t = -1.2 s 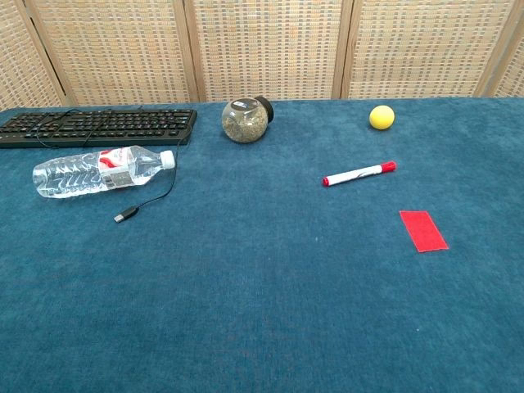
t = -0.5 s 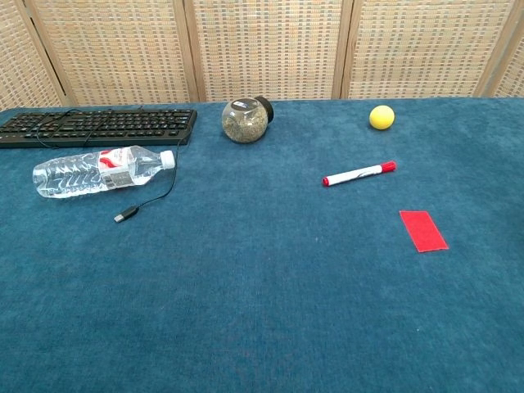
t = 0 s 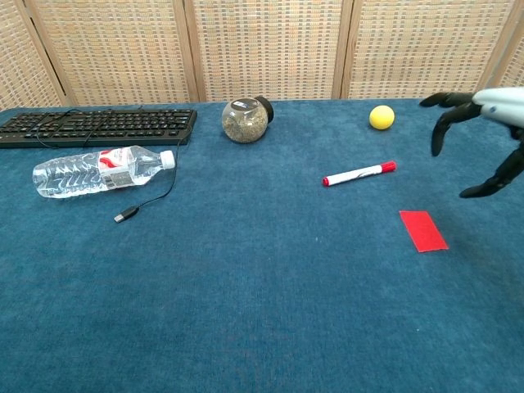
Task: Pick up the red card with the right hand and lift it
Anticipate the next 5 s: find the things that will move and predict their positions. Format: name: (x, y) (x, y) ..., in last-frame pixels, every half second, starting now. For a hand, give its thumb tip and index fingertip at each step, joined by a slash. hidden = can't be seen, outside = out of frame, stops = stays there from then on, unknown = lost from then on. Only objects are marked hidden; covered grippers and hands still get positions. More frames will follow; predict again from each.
red card: (423, 231) (423, 231) (423, 231) (423, 231) (423, 231) (423, 231) (423, 231) (423, 230) (423, 229) (422, 226) (423, 212)
right robot hand: (461, 195)/(435, 155) (436, 233)/(418, 204) (429, 250)/(413, 223) (426, 249)/(412, 223) (423, 227)/(411, 203) (420, 231)/(409, 208) (418, 252)/(407, 230) (418, 246)/(409, 230) (418, 240)/(416, 234) (417, 233)/(417, 229) (420, 205)/(422, 201)

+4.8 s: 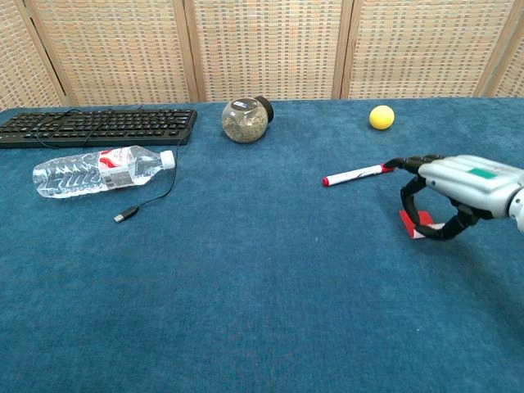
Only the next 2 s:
red card: (421, 224) (426, 192) (434, 133) (376, 138) (296, 181)
right robot hand: (416, 228)/(418, 224) (427, 170)/(428, 165) (436, 109)/(438, 104) (377, 112)/(379, 107) (295, 150)/(296, 144)

